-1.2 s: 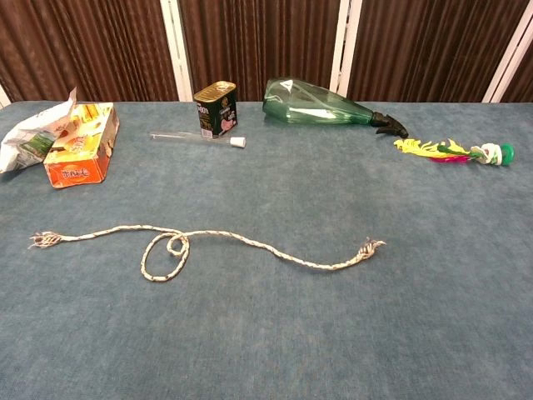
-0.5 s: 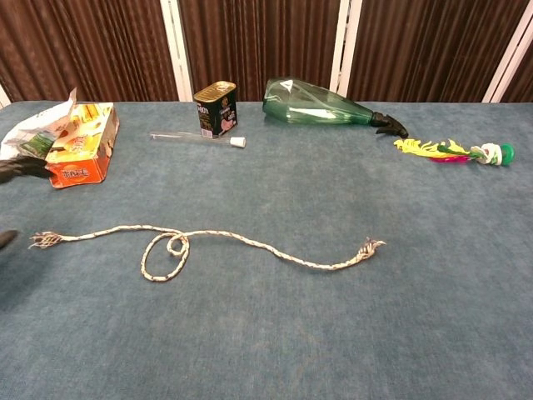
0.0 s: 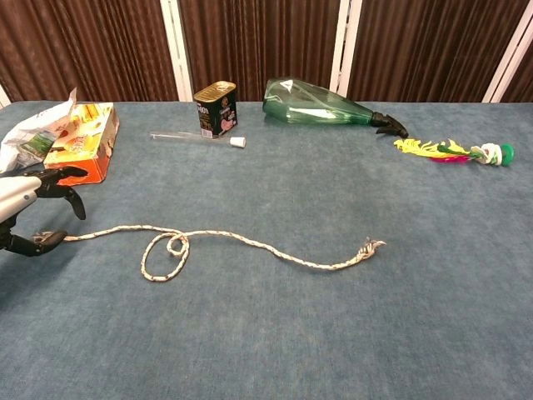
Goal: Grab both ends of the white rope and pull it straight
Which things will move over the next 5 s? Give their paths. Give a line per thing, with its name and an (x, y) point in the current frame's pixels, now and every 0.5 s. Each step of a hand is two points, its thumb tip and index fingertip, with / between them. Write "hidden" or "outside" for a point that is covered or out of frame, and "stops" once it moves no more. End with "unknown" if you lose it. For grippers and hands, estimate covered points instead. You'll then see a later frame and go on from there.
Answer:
white rope: (202, 248) (202, 248) (202, 248) (201, 248) (198, 248) (197, 248) (197, 248) (197, 247) (205, 243) (241, 224) (272, 208)
left robot hand: (65, 233)/(83, 217) (61, 241)/(74, 230) (59, 245)/(65, 237) (56, 241)/(58, 235) (47, 234)/(50, 228) (44, 232)/(47, 226) (44, 232)/(47, 226) (40, 230)/(43, 224) (29, 223)/(32, 218) (0, 208)/(1, 202) (1, 214)/(2, 207)
right robot hand: outside outside outside outside (476, 254)/(435, 208) (401, 257)/(377, 230) (375, 259)/(364, 246) (375, 255)/(369, 248) (402, 240)/(396, 234) (489, 202)/(485, 195) (531, 204)/(531, 197)

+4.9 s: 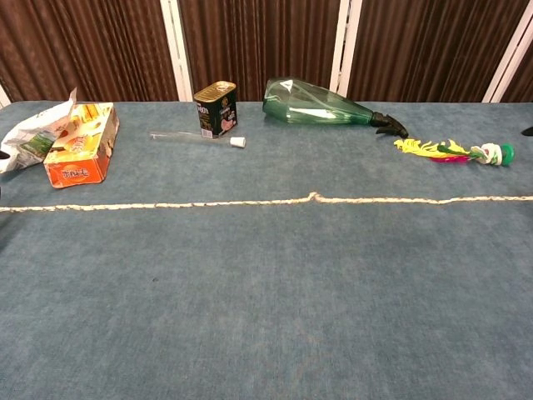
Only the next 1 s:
white rope: (271, 202) (280, 228) (285, 236)
left robot hand: (0, 212)/(0, 205) (4, 223)/(8, 216) (22, 238)/(28, 232)
right robot hand: (531, 201)/(531, 193) (531, 218)/(531, 211) (531, 242)/(531, 234)

